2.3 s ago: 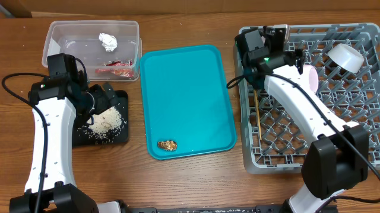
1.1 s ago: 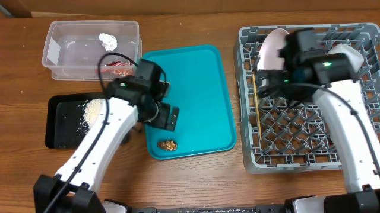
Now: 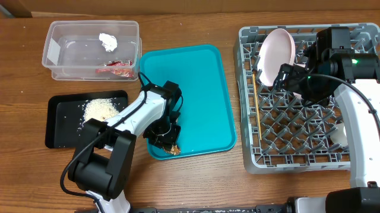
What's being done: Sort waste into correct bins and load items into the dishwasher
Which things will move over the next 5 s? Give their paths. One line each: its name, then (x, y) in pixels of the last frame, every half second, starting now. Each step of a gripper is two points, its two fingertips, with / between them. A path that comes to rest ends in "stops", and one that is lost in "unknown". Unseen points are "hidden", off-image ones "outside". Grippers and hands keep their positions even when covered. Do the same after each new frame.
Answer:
brown food scrap: (170, 149) (170, 144) (154, 128) (119, 111) (98, 108) (98, 111) (99, 112) hidden hidden hidden (99, 112)
robot's left gripper: (162, 149)/(169, 150) (165, 149)/(167, 150) (153, 124)/(155, 124) (110, 113)/(111, 113) (91, 109)/(91, 109) (90, 117)/(97, 113) (89, 107)/(102, 100) (123, 109)/(147, 106) (118, 135)/(145, 130) (116, 138)/(143, 134) (112, 139)/(142, 136)
robot's right gripper: (275, 85)/(305, 95) (275, 85)/(305, 95) (275, 85)/(305, 94) (275, 85)/(305, 94) (275, 85)/(305, 94) (275, 85)/(305, 94) (271, 78)/(300, 88) (244, 81)/(272, 82) (249, 106)/(278, 109) (255, 114)/(284, 119) (270, 118)/(300, 122)

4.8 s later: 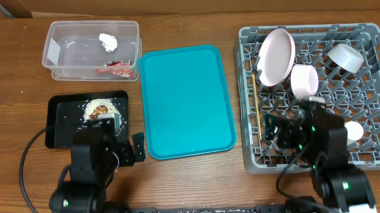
robot's left gripper: (111, 138)/(142, 135) (112, 143)/(143, 139) (112, 143)/(143, 139) (112, 143)/(143, 139) (112, 143)/(143, 140) (112, 143)/(143, 140) (112, 143)/(143, 139) (112, 143)/(143, 139) (112, 143)/(143, 140) (112, 143)/(142, 140) (106, 147)/(137, 143)
robot's right gripper: (267, 117)/(297, 120) (270, 118)/(300, 122) (268, 118)/(299, 122) (277, 123)/(308, 125) (276, 118)/(306, 115) (270, 122)/(301, 118) stops

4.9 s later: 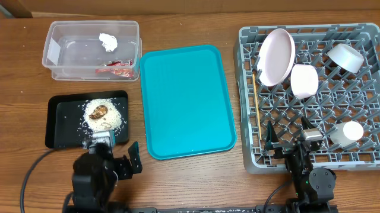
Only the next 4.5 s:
robot's left gripper: (105, 148)/(136, 144) (109, 130)/(138, 128) (109, 124)/(141, 126) stops

